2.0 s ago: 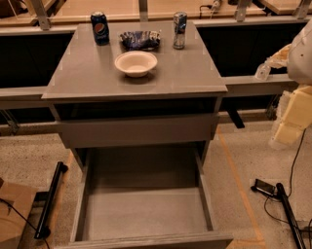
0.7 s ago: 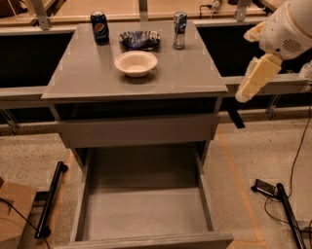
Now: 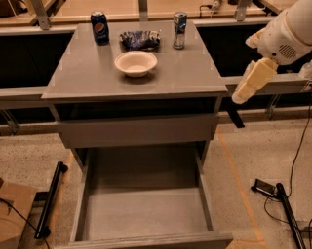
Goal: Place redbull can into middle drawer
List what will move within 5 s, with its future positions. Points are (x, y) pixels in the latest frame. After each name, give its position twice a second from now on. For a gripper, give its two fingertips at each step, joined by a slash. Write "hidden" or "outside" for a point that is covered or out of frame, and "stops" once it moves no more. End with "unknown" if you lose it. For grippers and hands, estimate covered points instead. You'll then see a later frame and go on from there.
robot gripper: (236, 101)/(237, 91) (222, 87)/(225, 79) (211, 73)/(214, 65) (212, 73)/(215, 65) (204, 68)/(207, 61) (191, 61)/(196, 54) (179, 51)/(185, 45) (167, 47)/(174, 41) (162, 45)/(168, 39) (161, 42)/(170, 35) (165, 38)/(181, 28)

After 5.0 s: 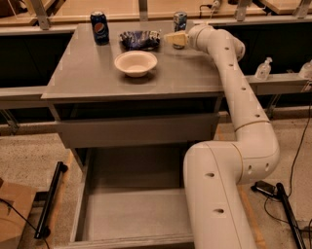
silver and blue Red Bull can: (180, 30) (180, 30) (178, 30) (182, 27) (191, 23) (211, 28) (234, 32) (240, 40) (234, 49) (235, 56) (237, 63)
robot gripper: (165, 38)/(181, 28) (169, 34)/(182, 27) (172, 32)/(179, 28) (175, 30)/(182, 25) (185, 27)/(190, 22) (204, 33)/(209, 26) (227, 36)/(231, 29) (233, 44)/(237, 36) (227, 51)/(231, 44) (228, 59)/(232, 51) (229, 67)/(233, 59)

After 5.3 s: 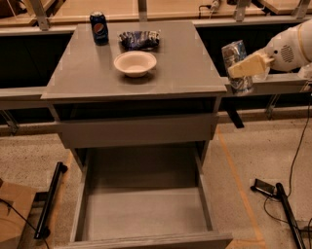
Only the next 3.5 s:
silver and blue Red Bull can: (238, 68) (222, 91) (205, 113) (189, 137) (173, 164) (159, 185) (150, 196) (145, 191)
robot gripper: (230, 72)/(234, 64) (214, 94)/(218, 86) (199, 116)/(202, 109) (183, 140)/(186, 132) (167, 166)/(170, 159) (153, 188)/(156, 181) (144, 197)/(147, 191) (137, 191)/(141, 186)

